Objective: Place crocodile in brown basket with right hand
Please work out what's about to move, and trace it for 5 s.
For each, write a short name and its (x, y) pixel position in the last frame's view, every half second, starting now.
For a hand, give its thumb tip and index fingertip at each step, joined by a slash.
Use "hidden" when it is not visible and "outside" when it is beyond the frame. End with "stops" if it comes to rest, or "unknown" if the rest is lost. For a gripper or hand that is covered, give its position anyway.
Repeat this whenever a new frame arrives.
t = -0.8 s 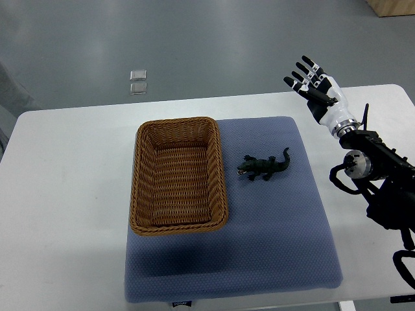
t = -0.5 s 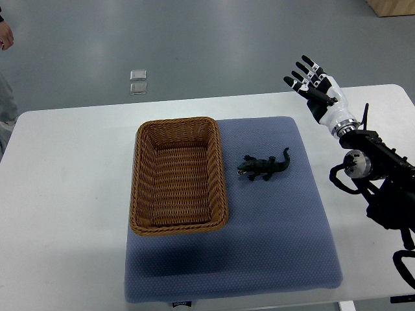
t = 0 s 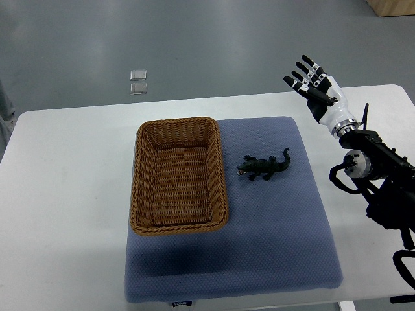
dark green toy crocodile: (263, 166) (263, 166) (263, 166) (263, 166) (263, 166) (263, 166) (263, 165) (262, 164) (262, 156) (262, 125) (202, 122)
right white and black robot hand: (300, 92)/(285, 79) (295, 99)/(280, 70) (290, 106)/(274, 62) (287, 133)/(259, 93) (285, 167)/(244, 142) (285, 176)/(252, 148) (282, 177)/(254, 152) (280, 172)/(257, 153) (280, 164)/(261, 148) (281, 134)/(261, 117) (224, 129)/(201, 111)

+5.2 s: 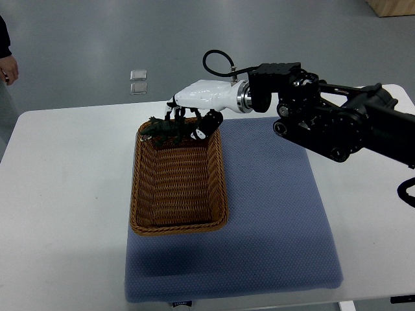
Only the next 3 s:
dark green toy crocodile: (169, 130) (162, 178) (169, 178) (178, 184) stops
right white and black robot hand: (193, 136)/(167, 119) (182, 182)/(158, 167) (188, 181)/(163, 167) (191, 178)/(156, 160) (192, 129)/(171, 88) (236, 106)/(220, 72) (291, 92)/(277, 74)

